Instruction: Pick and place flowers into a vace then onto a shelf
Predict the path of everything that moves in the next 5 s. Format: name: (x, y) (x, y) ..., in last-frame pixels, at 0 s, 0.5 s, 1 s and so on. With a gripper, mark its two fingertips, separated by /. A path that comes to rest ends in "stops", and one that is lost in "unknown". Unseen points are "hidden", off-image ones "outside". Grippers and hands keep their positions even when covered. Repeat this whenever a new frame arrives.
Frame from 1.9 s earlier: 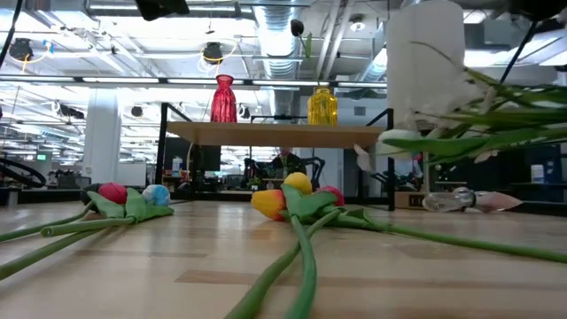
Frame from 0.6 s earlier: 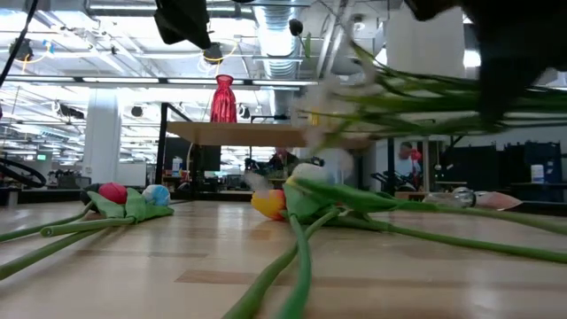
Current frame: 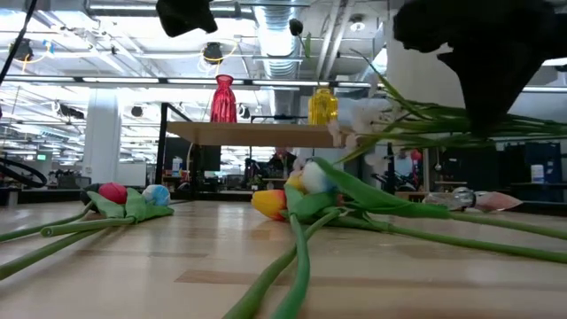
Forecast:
white blossom bunch with green stems: (439, 130) (465, 124) (418, 74) (363, 19) hidden hidden hidden (326, 18) (325, 27) (330, 35) (330, 37)
robot's left gripper: (215, 29)/(212, 4) (220, 24)/outside (223, 10)/outside outside outside outside outside outside outside stops
robot's right gripper: (481, 135)/(481, 135) (512, 128)/(512, 128) (434, 81)/(434, 81) (360, 22)/(360, 22) outside outside outside outside (325, 9)/(325, 9) (334, 26)/(334, 26) (331, 32)/(331, 32)

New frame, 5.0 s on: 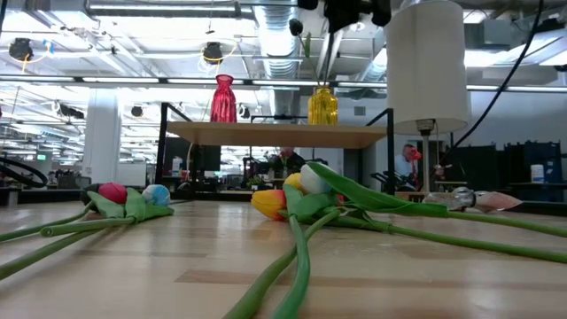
white blossom bunch with green stems: (330, 37) (334, 40) (331, 42) (330, 43) (330, 43) (330, 46) stops
robot's right gripper: (331, 32)/(331, 32) (336, 42)/(336, 42) (328, 54)/(328, 54) (324, 59)/(326, 59) (322, 59)/(328, 60) (322, 63)/(333, 65) (321, 63)/(336, 66) (316, 57)/(334, 62) (299, 14)/(319, 27) outside outside

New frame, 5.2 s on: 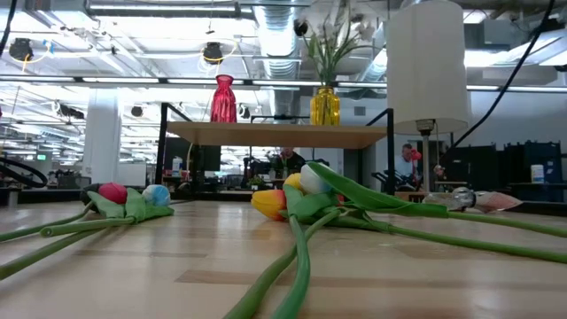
white and blue tulip: (404, 201) (404, 201) (404, 201) (404, 202) (404, 203) (405, 190) (412, 118) (418, 47) hidden hidden hidden
yellow tulip: (299, 234) (299, 234) (299, 234) (299, 234) (299, 234) (298, 234) (293, 234) (288, 234) stops
robot's left gripper: outside outside outside outside outside outside outside outside outside (150, 8)/outside (130, 28)/(118, 16)
robot's right gripper: outside (435, 98)/(438, 110) (418, 154)/(426, 163) (395, 173)/(405, 181) (393, 204)/(400, 209) (395, 208)/(397, 209) (400, 197)/(400, 197) (443, 100)/(443, 101) outside outside (256, 7)/(256, 7)

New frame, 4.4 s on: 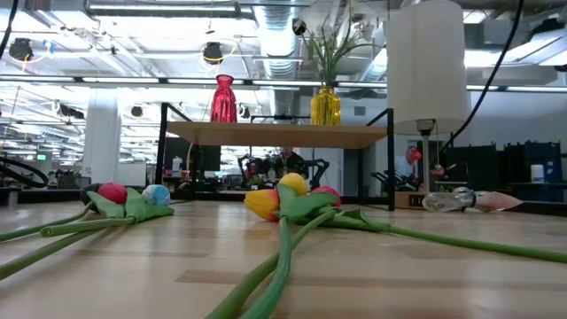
white and blue tulip: hidden hidden hidden (307, 14) (298, 11) (291, 8) hidden hidden hidden hidden hidden
robot's left gripper: outside (129, 29)/(117, 17) (136, 29)/(126, 19) (149, 20)/(138, 9) (153, 16)/(141, 4) (148, 14)/(134, 0) (117, 13)/outside outside (116, 2)/outside (120, 3)/outside (122, 4)/outside
robot's right gripper: outside (249, 8)/(249, 8) outside outside outside outside outside outside outside outside outside

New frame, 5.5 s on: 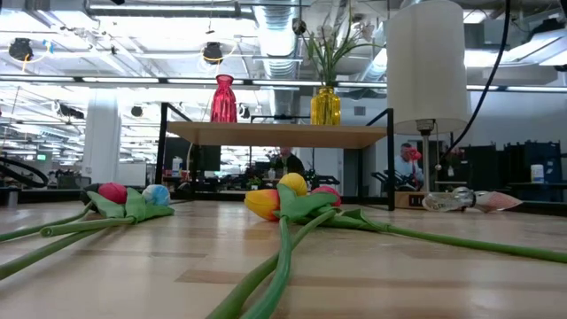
white and blue tulip: (300, 13) (306, 18) (312, 23) (314, 29) (313, 34) (310, 37) (308, 38) (309, 40) (310, 42) (312, 45) (310, 55)
robot's right gripper: outside outside (306, 3)/(306, 3) (307, 5)/(307, 5) (306, 9)/(306, 9) (299, 17)/(299, 17) (300, 22)/(300, 22) (304, 25)/(304, 25) (302, 28)/(307, 26) (307, 30)/(313, 27) (303, 26)/(314, 22)

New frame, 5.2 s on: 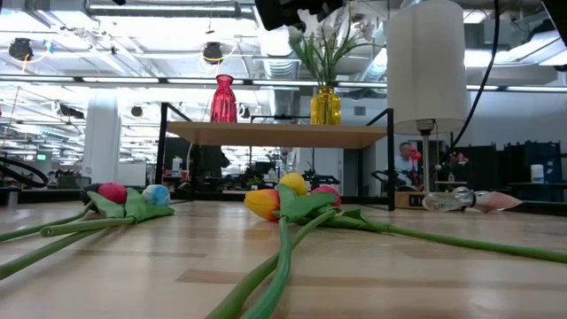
robot's left gripper: (123, 5)/outside (123, 4)/outside (123, 4)/outside (123, 4)/outside (128, 1)/outside outside outside outside (133, 1)/outside (136, 13)/outside (138, 15)/(135, 3)
robot's right gripper: (300, 27)/(318, 21) (293, 21)/(316, 13) outside outside outside (420, 36)/(436, 59) (457, 105)/(472, 126) (431, 136)/(466, 156) (412, 181)/(439, 191) (414, 222)/(440, 224) (417, 236)/(438, 233)

